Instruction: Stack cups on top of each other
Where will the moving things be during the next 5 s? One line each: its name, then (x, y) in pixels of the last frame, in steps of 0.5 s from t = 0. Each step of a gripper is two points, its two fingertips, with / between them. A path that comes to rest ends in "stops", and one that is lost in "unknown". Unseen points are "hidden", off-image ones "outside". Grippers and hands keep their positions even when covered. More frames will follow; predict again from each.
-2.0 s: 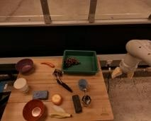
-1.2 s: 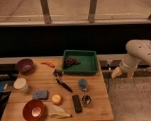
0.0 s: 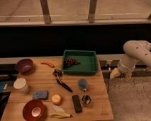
small blue cup: (83, 85) (83, 85) (83, 85) (83, 85) (83, 85) (83, 85) (83, 85) (83, 85) (83, 85) (82, 82) (77, 78)
robot's right gripper: (110, 79)/(125, 80) (99, 78)/(112, 77) (88, 81)/(101, 78) (88, 81)/(101, 78) (81, 83)/(92, 79) (79, 84)/(91, 79) (80, 84)/(91, 79) (83, 85)/(93, 82) (87, 84)/(88, 84) (86, 83)/(86, 82) (78, 74)/(79, 73)

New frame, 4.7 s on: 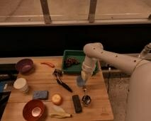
small blue cup: (81, 81) (75, 76) (68, 71) (63, 69) (56, 70) (42, 69) (28, 75) (20, 78) (19, 80) stops
robot's right gripper: (84, 80)/(84, 80) (73, 70)/(73, 70) (67, 68)/(67, 67) (67, 68)/(68, 68) (57, 68)/(58, 67) (44, 68)/(44, 67) (29, 73)/(30, 72) (21, 75)/(21, 74) (19, 77)/(20, 76) stops

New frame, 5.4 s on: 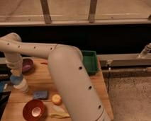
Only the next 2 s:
small blue cup: (17, 79) (18, 80) (19, 80) (20, 82) (21, 84)
robot's right gripper: (18, 77)/(18, 76) (18, 77)/(19, 76) (18, 81)/(22, 73) (17, 84)/(23, 71) (16, 83)/(22, 70)

